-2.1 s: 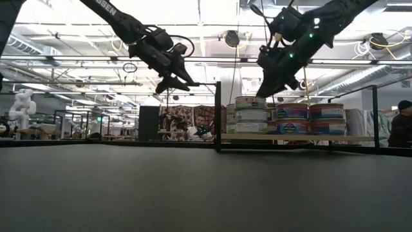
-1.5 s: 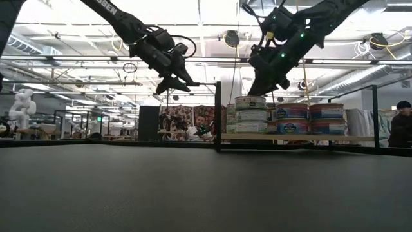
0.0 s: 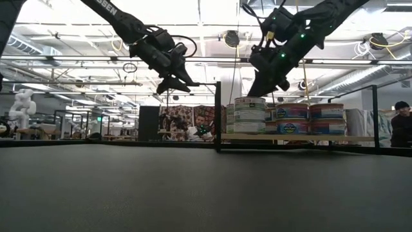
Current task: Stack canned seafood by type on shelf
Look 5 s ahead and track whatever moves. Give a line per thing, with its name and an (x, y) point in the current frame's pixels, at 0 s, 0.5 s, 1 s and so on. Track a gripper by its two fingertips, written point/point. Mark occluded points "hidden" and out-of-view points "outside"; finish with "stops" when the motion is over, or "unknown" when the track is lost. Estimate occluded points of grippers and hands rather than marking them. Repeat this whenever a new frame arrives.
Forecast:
left gripper: (190, 91)/(194, 84) (190, 91)/(194, 84) (190, 91)/(194, 84) (190, 91)/(194, 84) (193, 79)/(197, 72) (191, 48)/(193, 41) (169, 26)/(167, 17) (138, 39)/(135, 30) (125, 50)/(123, 41) (124, 55)/(122, 47) (124, 57)/(122, 49)
right gripper: (247, 97)/(250, 98) (249, 94)/(252, 96) (246, 95)/(250, 98) (244, 96)/(247, 98) (243, 82)/(246, 85) (249, 53)/(250, 58) (268, 28)/(267, 35) (290, 36)/(289, 43) (302, 56)/(300, 62) (303, 74)/(301, 80) (304, 88)/(303, 93)

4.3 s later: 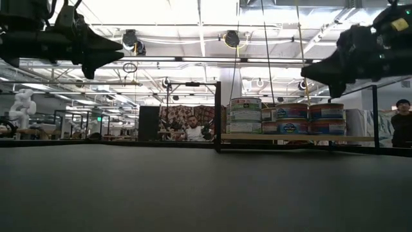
right gripper: (302, 68)/(301, 75) (304, 82)/(303, 88) (305, 92)/(304, 97) stops

